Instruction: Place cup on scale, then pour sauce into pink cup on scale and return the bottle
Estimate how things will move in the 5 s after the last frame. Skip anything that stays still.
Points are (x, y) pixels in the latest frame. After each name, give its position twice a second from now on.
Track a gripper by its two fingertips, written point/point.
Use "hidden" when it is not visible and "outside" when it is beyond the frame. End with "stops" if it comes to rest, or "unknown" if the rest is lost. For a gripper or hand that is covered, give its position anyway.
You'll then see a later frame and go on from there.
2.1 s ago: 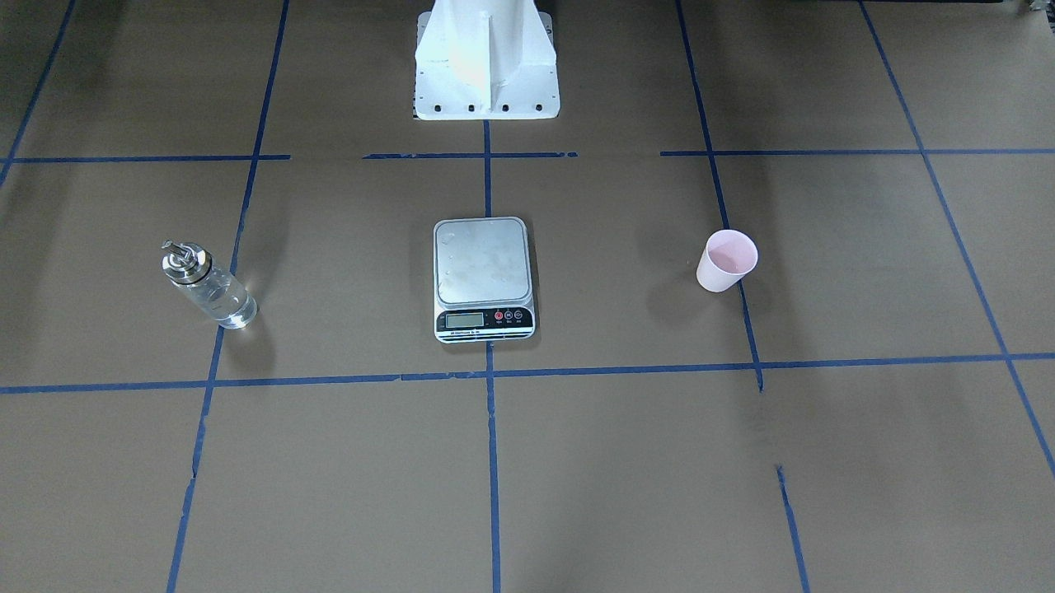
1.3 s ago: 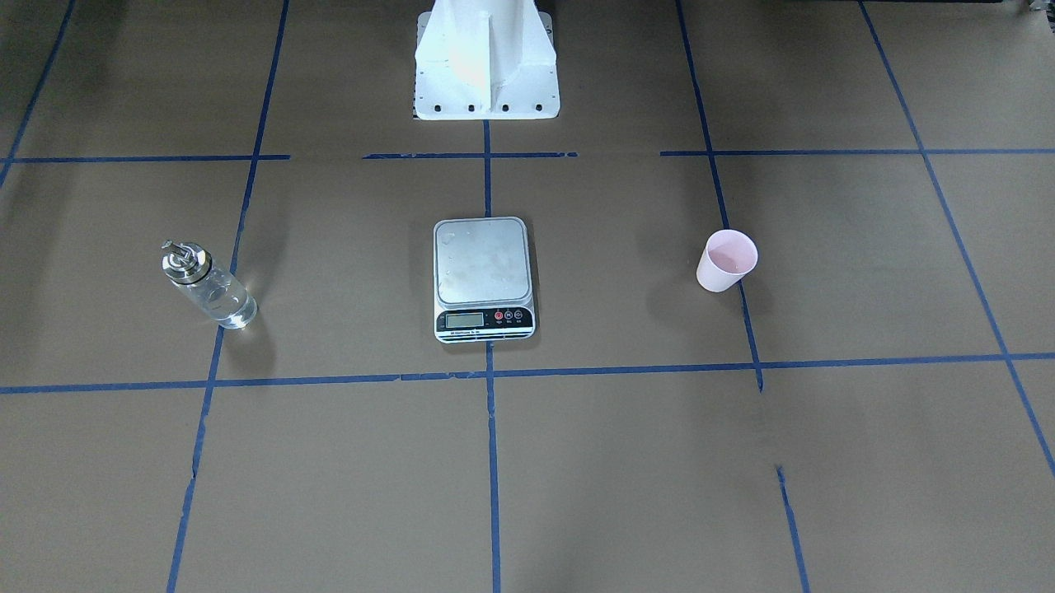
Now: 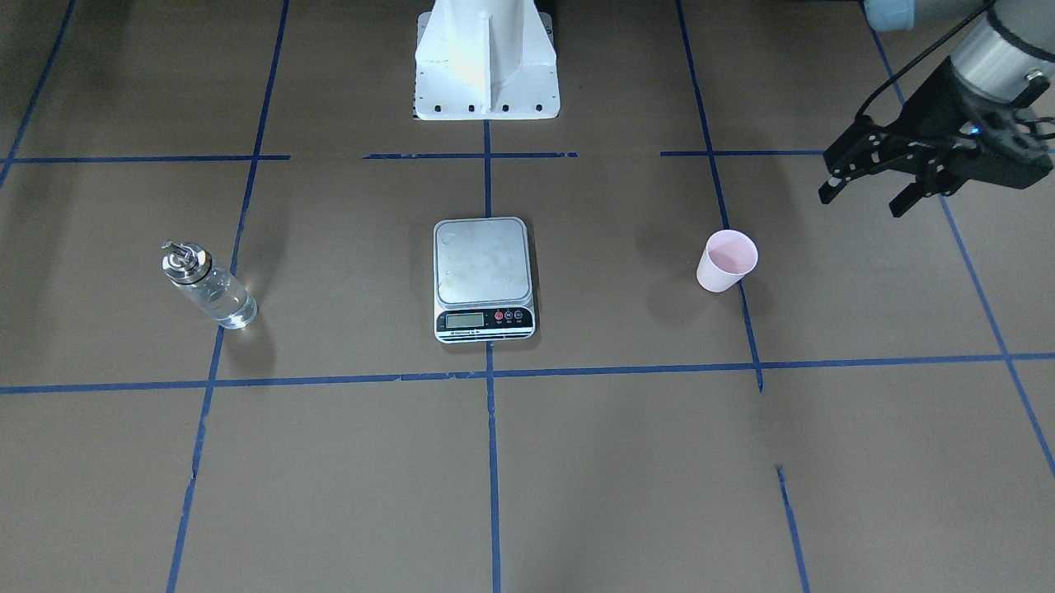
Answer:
pink cup: (725, 260) (725, 260) (725, 260) (725, 260) (725, 260) (724, 258) (723, 256) (720, 244) (699, 226) (607, 212) (532, 204)
robot's left gripper: (891, 213)/(824, 200) (838, 254)/(778, 254) (804, 255)/(748, 259) (788, 253)/(733, 257) (784, 255)/(731, 259) (772, 258)/(734, 260) (752, 254)/(734, 255) (742, 238)/(740, 238) (708, 205)/(706, 206) (629, 184)/(627, 185) (549, 197)/(547, 197)

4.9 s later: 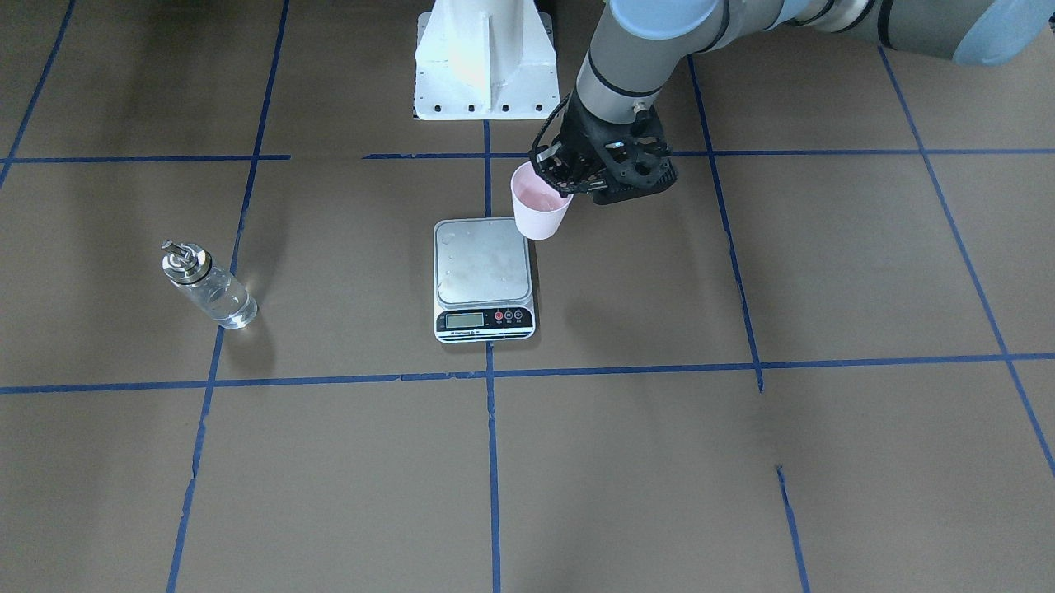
pink cup: (539, 201) (510, 213) (481, 225) (475, 232) (475, 237) (477, 240) stops
robot's left gripper: (563, 192)/(561, 192) (514, 210)/(512, 211) (499, 214)/(497, 215) (495, 225)/(493, 226) (496, 227)/(494, 227) (497, 228)/(496, 229) (501, 232)/(499, 232) (502, 232)/(500, 233) (509, 231)/(494, 235) (529, 224)/(473, 239) (530, 220)/(472, 233)
robot's right gripper: outside (7, 93)/outside (63, 77)/outside (78, 74)/(9, 88) (90, 64)/(17, 73) (122, 73)/(47, 76) (126, 75)/(52, 80) (134, 80)/(60, 85) (140, 85)/(66, 88) (144, 87)/(71, 91) (158, 98)/(86, 101)

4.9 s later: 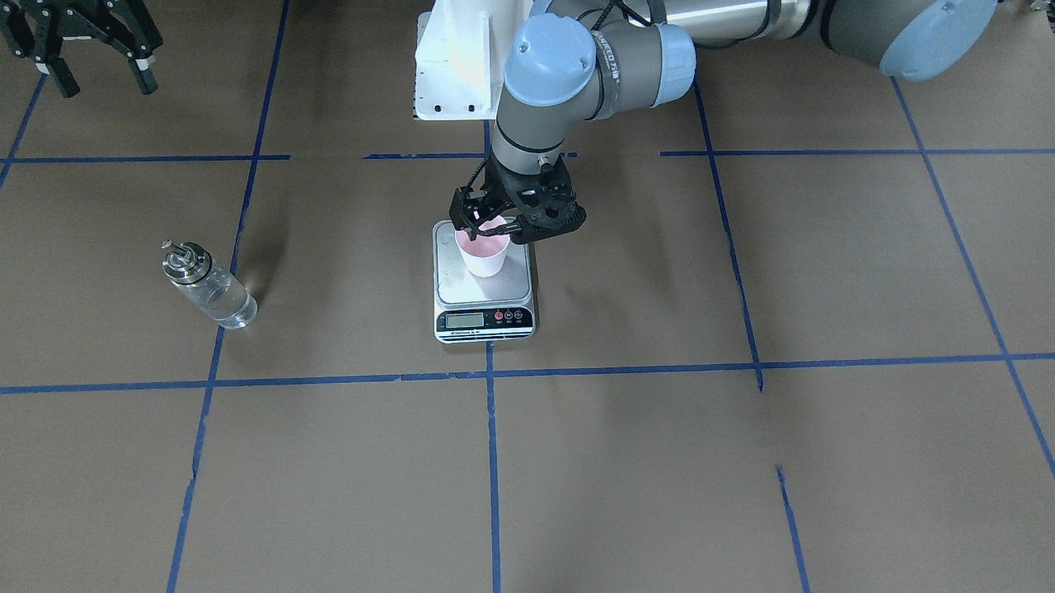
robot's left gripper: (529, 221)/(472, 235) (542, 213)/(482, 224) (569, 210)/(507, 218) (624, 207)/(559, 212) (704, 217)/(637, 218) (765, 229)/(696, 230) (828, 241)/(756, 240) (840, 244)/(766, 244) stops
robot's right gripper: (150, 92)/(77, 96) (201, 129)/(131, 129) (225, 167)/(162, 172) (210, 198)/(145, 203) (226, 224)/(162, 228) (243, 237)/(179, 241) (239, 260)/(173, 262) (244, 278)/(178, 280) (244, 289)/(178, 291) (253, 300)/(188, 302) (251, 312)/(186, 313)

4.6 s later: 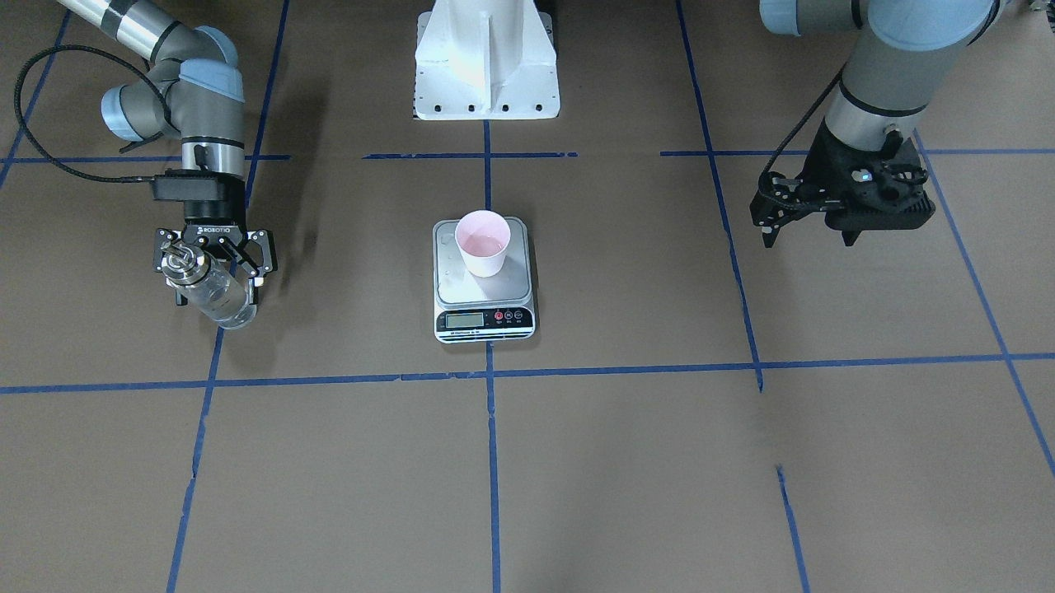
clear glass bottle with metal spout: (211, 287) (198, 291) (185, 295) (199, 288) (240, 272) (281, 256) (298, 247) (326, 235) (343, 235) (356, 239) (361, 240)
robot's left gripper: (843, 242)/(769, 243) (841, 242)/(768, 242) (848, 232)/(773, 234) (888, 225)/(807, 224) (982, 229)/(892, 224) outside/(999, 228) outside outside outside stops
robot's right gripper: (254, 304)/(188, 305) (250, 313)/(187, 314) (228, 321)/(177, 328) (206, 308)/(145, 317) (234, 300)/(171, 306) (310, 287)/(256, 290) (327, 274)/(278, 272) (347, 263)/(304, 256) (359, 265)/(323, 253) (374, 272)/(349, 254) (368, 270)/(352, 249)

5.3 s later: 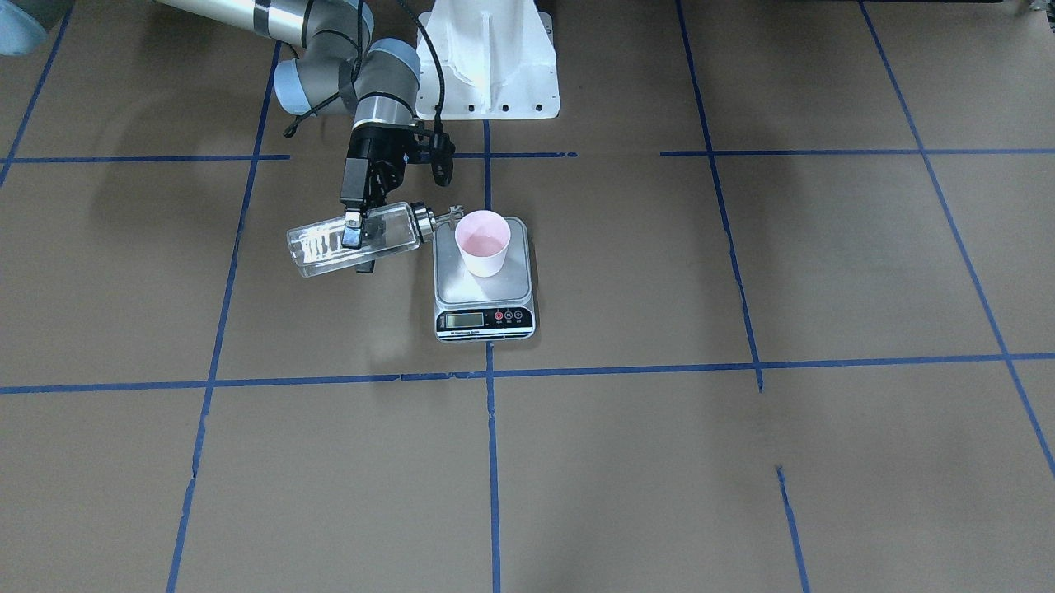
clear glass bottle with metal spout: (359, 239) (358, 235) (356, 232) (355, 227) (357, 221) (360, 219) (365, 222) (371, 229) (370, 229) (362, 229) (315, 251)
robot's right gripper: (365, 269)/(354, 247) (362, 267)/(354, 245) (354, 264)/(352, 239) (347, 260)/(351, 234) (344, 254)/(353, 226) (357, 248)/(360, 218) (366, 254)/(359, 227) (379, 261)/(358, 237) (391, 259)/(358, 241) (386, 254)/(341, 242) (349, 273)/(300, 266)

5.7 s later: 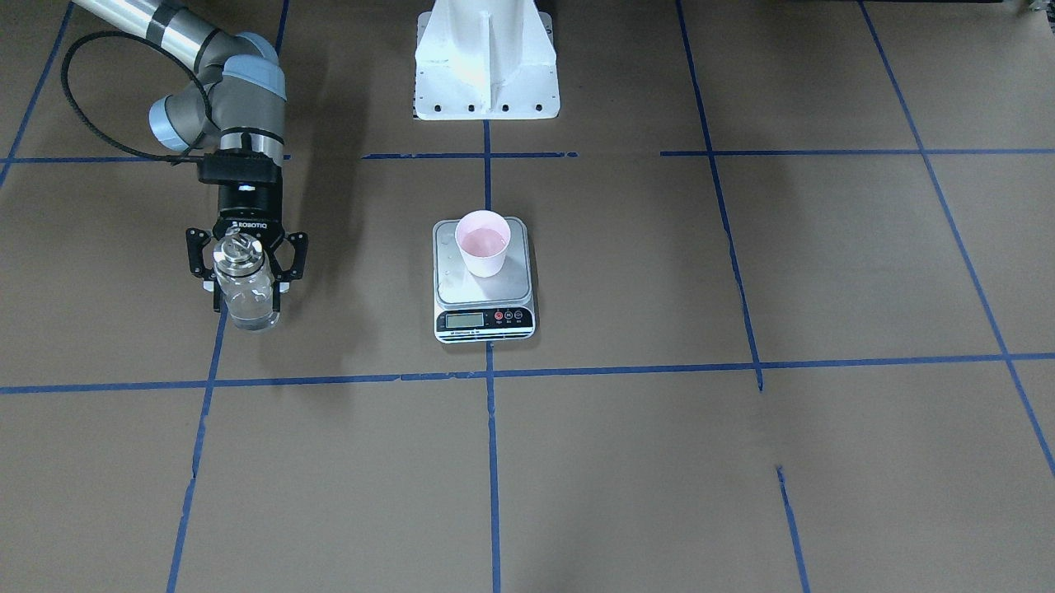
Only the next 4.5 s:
clear glass bottle with metal spout: (247, 282) (231, 289) (214, 296) (197, 303) stops
robot's right gripper: (276, 311)/(225, 311) (241, 322)/(191, 321) (232, 328)/(183, 328) (225, 333)/(178, 333) (220, 334)/(174, 333) (224, 330)/(170, 329) (226, 317)/(159, 317) (235, 293)/(170, 294) (245, 248)/(179, 244) (239, 176)/(167, 160)

